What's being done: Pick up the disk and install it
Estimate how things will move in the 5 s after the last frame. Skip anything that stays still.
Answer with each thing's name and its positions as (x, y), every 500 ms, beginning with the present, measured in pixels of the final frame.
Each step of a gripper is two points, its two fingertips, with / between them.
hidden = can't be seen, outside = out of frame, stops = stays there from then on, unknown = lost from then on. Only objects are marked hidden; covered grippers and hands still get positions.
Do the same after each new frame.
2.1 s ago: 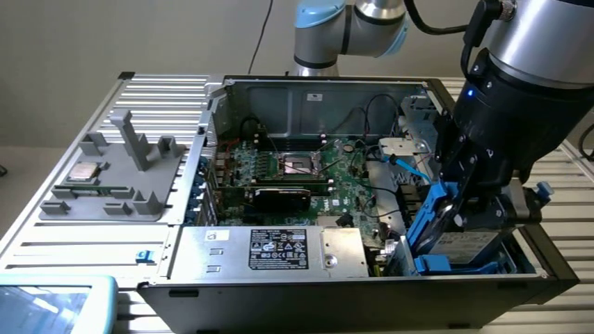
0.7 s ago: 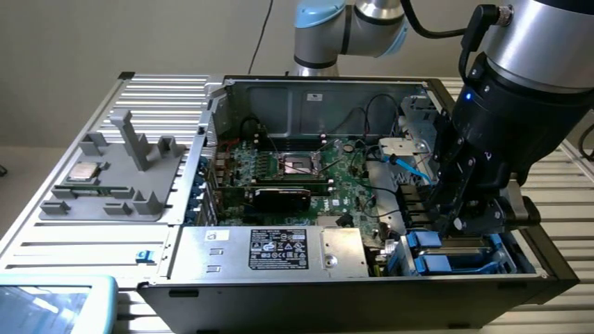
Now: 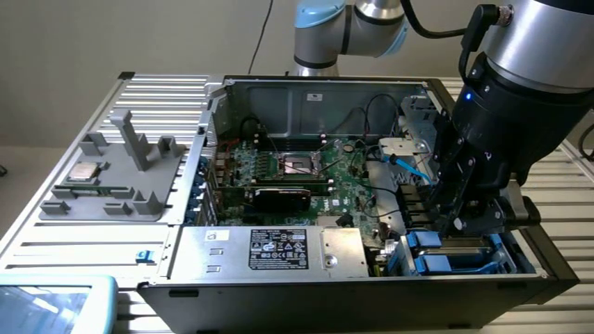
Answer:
gripper: (451, 231)/(440, 203) (451, 231)/(440, 203) (451, 231)/(440, 203) (448, 231)/(438, 204) (456, 232)/(445, 204) (472, 229)/(459, 202) (484, 226)/(470, 199) (491, 225)/(477, 197) (499, 225)/(484, 197) (511, 224)/(496, 196) (524, 224)/(508, 197)

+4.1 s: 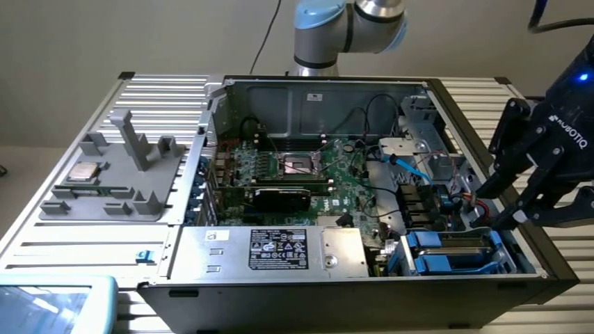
gripper: (501, 224)/(486, 197) (515, 224)/(499, 196) (523, 225)/(507, 198) (517, 227)/(502, 201) (511, 230)/(499, 204) (510, 229)/(500, 203) (509, 228)/(500, 203) (507, 226)/(499, 201) (505, 224)/(498, 199) (501, 221)/(494, 197) (494, 219)/(488, 195)

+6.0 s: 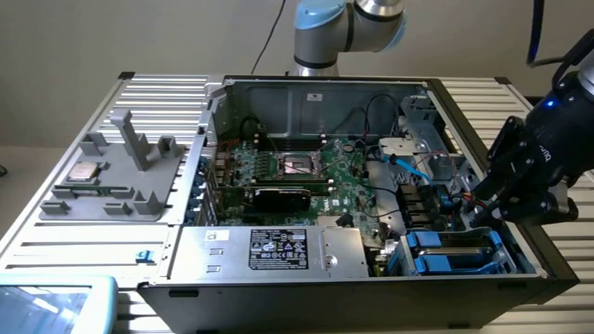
gripper: (484, 220)/(479, 197) (483, 220)/(478, 198) (482, 218)/(478, 201) (482, 218)/(478, 201) (481, 215)/(478, 204) (480, 212)/(479, 207) (480, 211)/(479, 208) (480, 211)/(479, 208) (480, 211)/(479, 208) (479, 213)/(478, 209) (477, 218)/(477, 215)

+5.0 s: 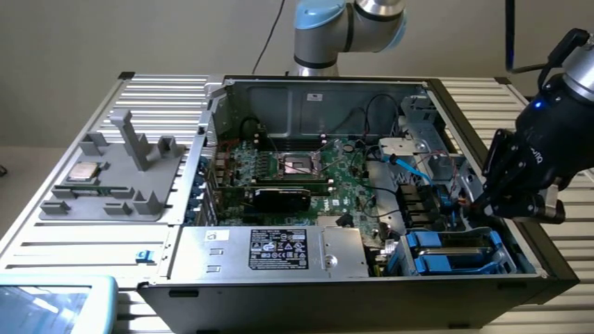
red cable with black connector: (471, 209) (471, 209) (473, 208) (476, 208) (482, 218) (486, 224) (489, 227) (492, 230) (494, 233) stops
gripper: (477, 218)/(477, 215) (476, 222)/(476, 219) (478, 211)/(477, 208) (484, 218)/(483, 215) (491, 227)/(490, 224) (495, 232)/(493, 229) (501, 238)/(499, 236) (509, 247)/(507, 244) (510, 248)/(508, 245) (514, 251)/(511, 249) (516, 254)/(512, 249)

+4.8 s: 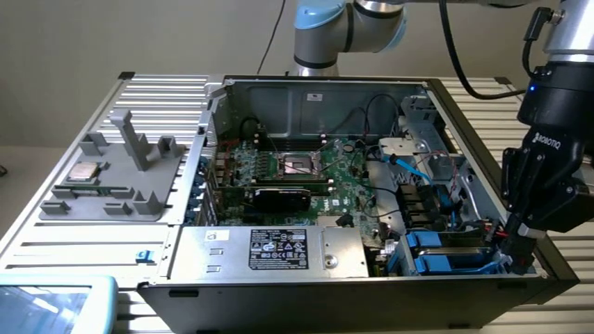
red cable with black connector: (498, 238) (495, 229) (495, 218) (497, 208) (494, 205) stops
gripper: (515, 253)/(512, 250) (518, 257)/(509, 245) (532, 256)/(510, 231) (545, 253)/(511, 217) (550, 249)/(509, 204) (545, 244)/(505, 196) (546, 240)/(507, 191) (548, 237)/(508, 187) (551, 242)/(511, 189) (555, 248)/(514, 191) (551, 249)/(513, 189)

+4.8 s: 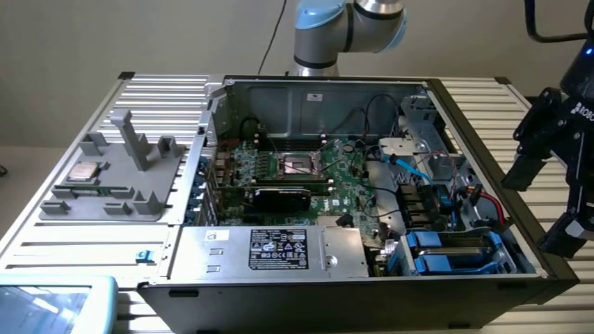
gripper: (553, 249)/(514, 190) (551, 249)/(513, 189) (551, 249)/(513, 189) (551, 249)/(513, 189) (548, 250)/(511, 190) (554, 257)/(512, 194) (563, 260)/(512, 195) (569, 262)/(510, 196) (575, 263)/(509, 197) (566, 258)/(501, 192) (561, 259)/(496, 192)

